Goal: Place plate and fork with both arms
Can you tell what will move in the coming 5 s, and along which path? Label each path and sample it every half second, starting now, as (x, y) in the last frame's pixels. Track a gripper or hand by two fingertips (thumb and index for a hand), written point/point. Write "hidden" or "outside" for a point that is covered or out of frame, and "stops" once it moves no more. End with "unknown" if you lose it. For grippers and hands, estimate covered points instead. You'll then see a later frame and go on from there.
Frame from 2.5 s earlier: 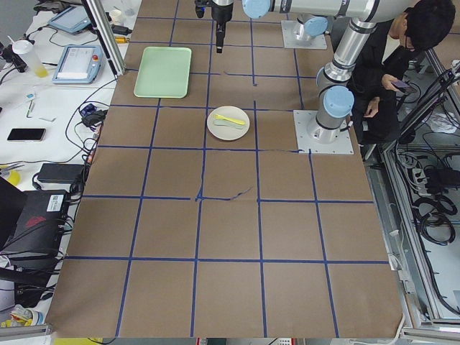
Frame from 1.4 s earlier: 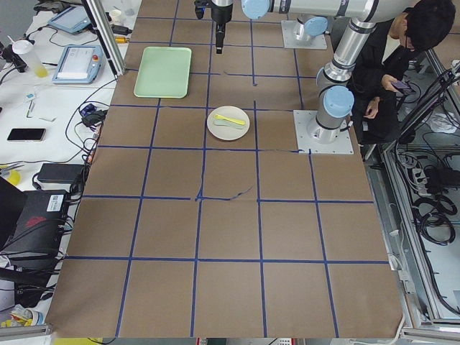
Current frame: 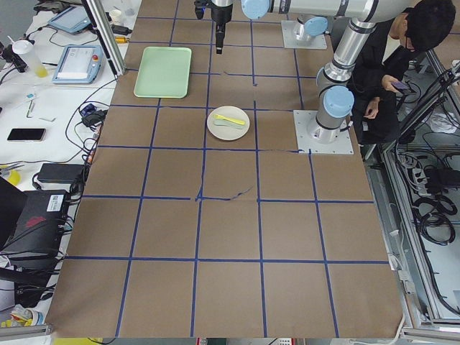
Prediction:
round white plate: (228, 123) (228, 123) (228, 123) (228, 123) (227, 123) (227, 123) (219, 116) (204, 101) (189, 87) (175, 77) (162, 68)
yellow plastic fork: (229, 119) (229, 119) (229, 119) (229, 119) (228, 120) (228, 120) (220, 113) (205, 99) (190, 84) hidden hidden
robot's left gripper: (219, 54)/(220, 40) (220, 60)/(221, 46) (219, 90)/(221, 75) (221, 127)/(222, 112) (226, 143)/(226, 130) (227, 144)/(227, 137) (224, 138)/(224, 137) (208, 122)/(208, 121) (188, 101)/(188, 100) (170, 85)/(170, 85) (163, 80)/(163, 79)

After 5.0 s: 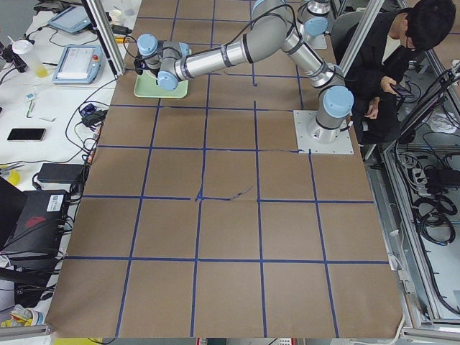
human hand on the right: (396, 83)/(396, 93) (396, 84)/(396, 93) (396, 84)/(396, 94) (395, 85)/(395, 94) (397, 84)/(397, 94) (400, 83)/(400, 93) (407, 82)/(405, 93) (413, 82)/(410, 94) (417, 85)/(413, 97) (421, 88)/(417, 100) (418, 90)/(414, 102)
robot's left gripper: (163, 80)/(163, 79) (163, 81)/(163, 78) (166, 88)/(167, 71) (191, 84)/(192, 69) (215, 65)/(215, 50) (223, 61)/(223, 46) (223, 62)/(223, 47) (222, 64)/(222, 49) stops
robot's right gripper: outside outside outside outside outside outside (200, 14)/(199, 4) (177, 47)/(176, 37) (167, 61)/(167, 52) (165, 65)/(166, 59) (166, 67)/(166, 62)

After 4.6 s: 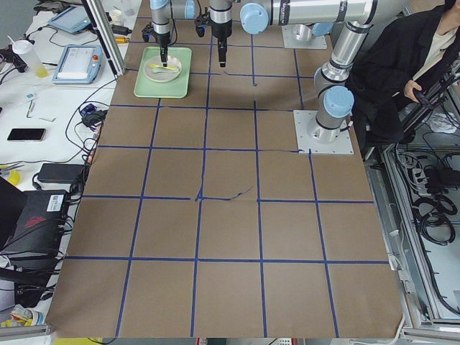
yellow plastic fork: (163, 67) (163, 67) (163, 67) (163, 63) (162, 58) (163, 54) (166, 56) stops
human hand on the right: (421, 88)/(418, 101) (417, 90)/(414, 102) (417, 89)/(414, 101) (418, 88)/(415, 101) (419, 88)/(416, 101) (419, 89)/(416, 102) (417, 92)/(413, 104) (416, 92)/(412, 104) (414, 92)/(411, 104) (407, 77)/(407, 88) (398, 55)/(402, 64)
robot's right gripper: (166, 66)/(166, 59) (166, 67)/(166, 62) (167, 68)/(167, 63) (167, 68)/(168, 66) (167, 64)/(167, 63) (168, 53)/(168, 52) (171, 52)/(171, 51) (172, 53)/(173, 45) (186, 29)/(186, 19) outside outside

